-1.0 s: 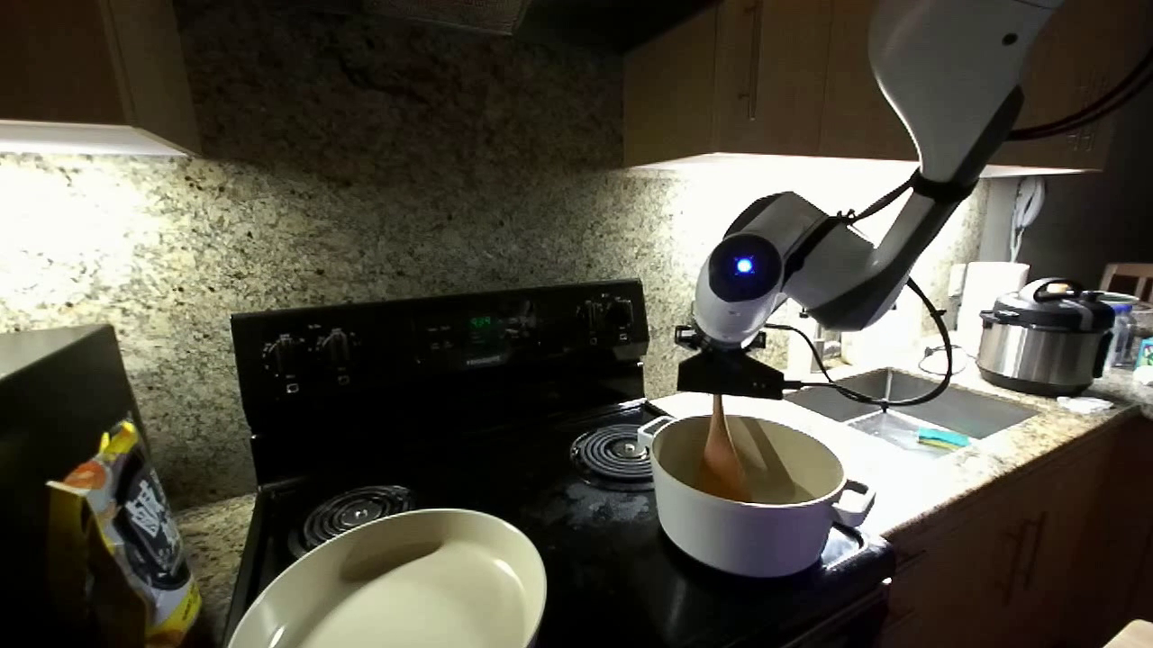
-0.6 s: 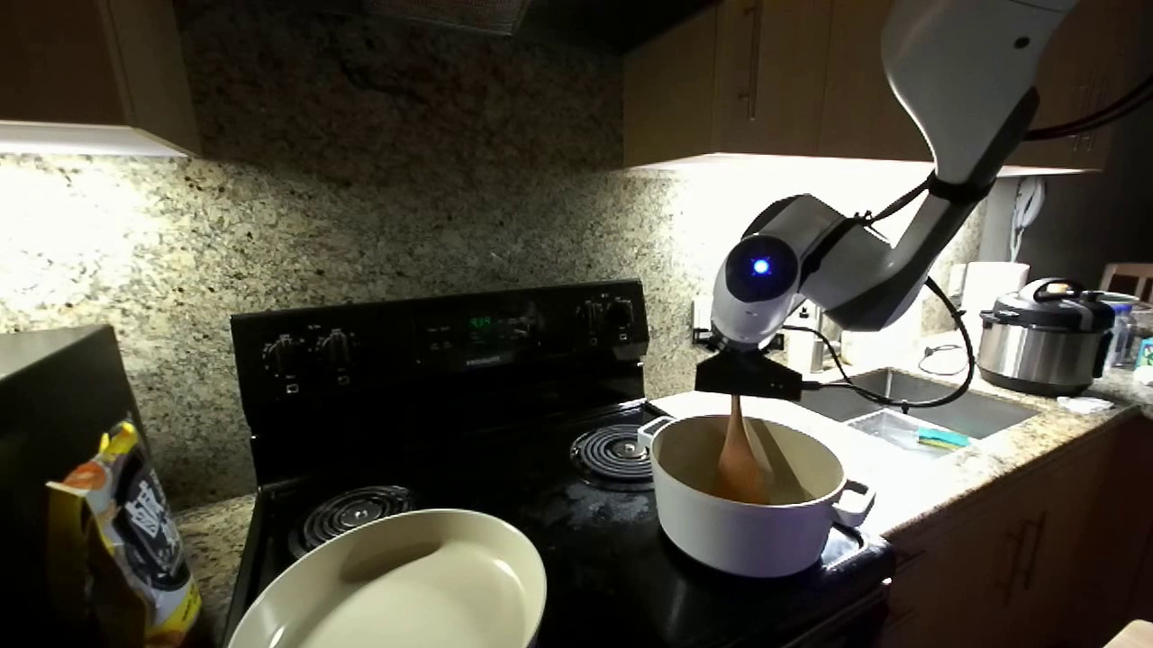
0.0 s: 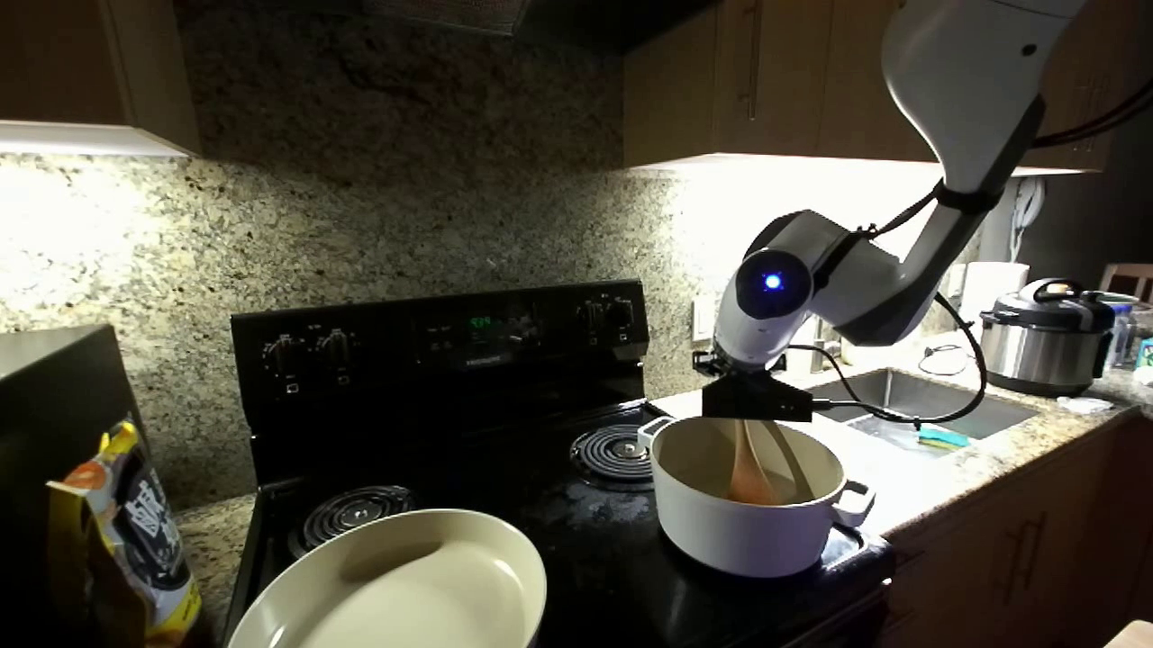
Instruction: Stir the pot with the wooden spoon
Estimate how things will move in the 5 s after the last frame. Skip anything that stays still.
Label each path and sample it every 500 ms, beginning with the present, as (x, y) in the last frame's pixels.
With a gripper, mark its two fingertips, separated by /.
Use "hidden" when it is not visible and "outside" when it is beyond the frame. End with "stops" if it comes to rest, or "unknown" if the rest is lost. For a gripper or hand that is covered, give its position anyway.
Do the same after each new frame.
wooden spoon: (748, 463) (727, 458) (715, 450) (737, 449) (755, 450) (739, 450) (717, 445) (716, 444) (732, 444) (733, 450) (726, 455)
gripper: (738, 377)/(723, 376) (718, 376)/(703, 375) (712, 363)/(697, 362) (734, 357)/(719, 355) (754, 356)/(738, 355) (737, 363)/(722, 362) (718, 356)/(703, 354) (724, 351)/(709, 349) (743, 353)/(728, 351) (736, 368)/(721, 366) (726, 377)/(712, 376)

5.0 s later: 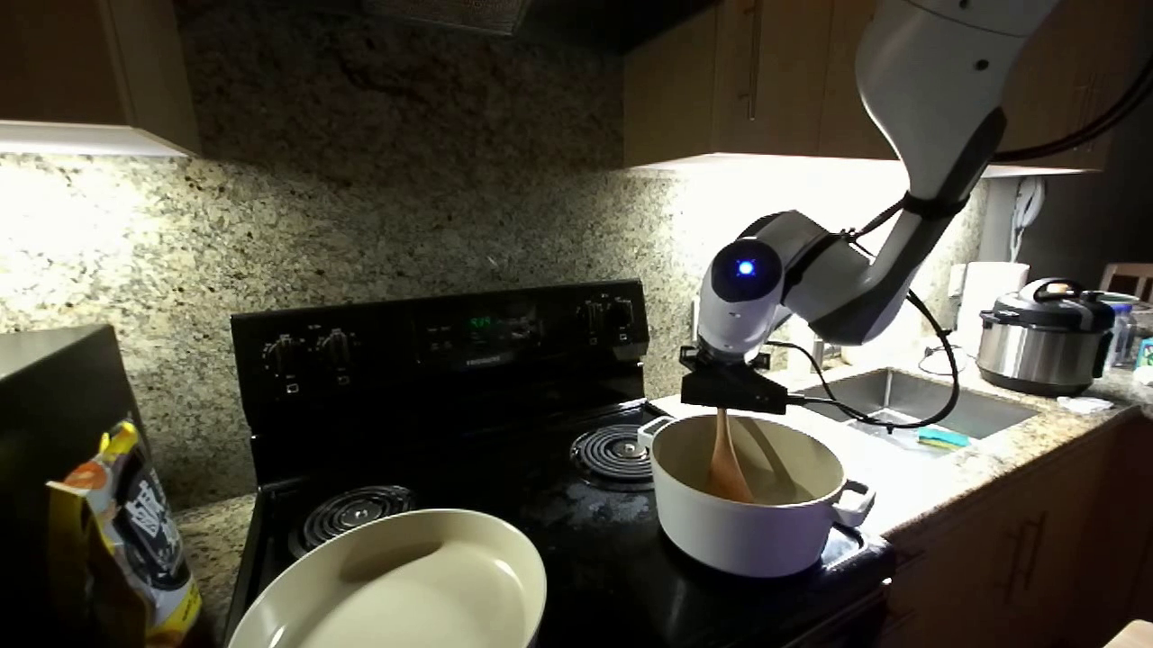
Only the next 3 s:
gripper: (726, 377)/(712, 376) (725, 379)/(703, 377) (739, 377)/(693, 372) (758, 383)/(706, 379) (814, 346)/(760, 333) (843, 390)/(788, 363) (867, 403)/(816, 363)

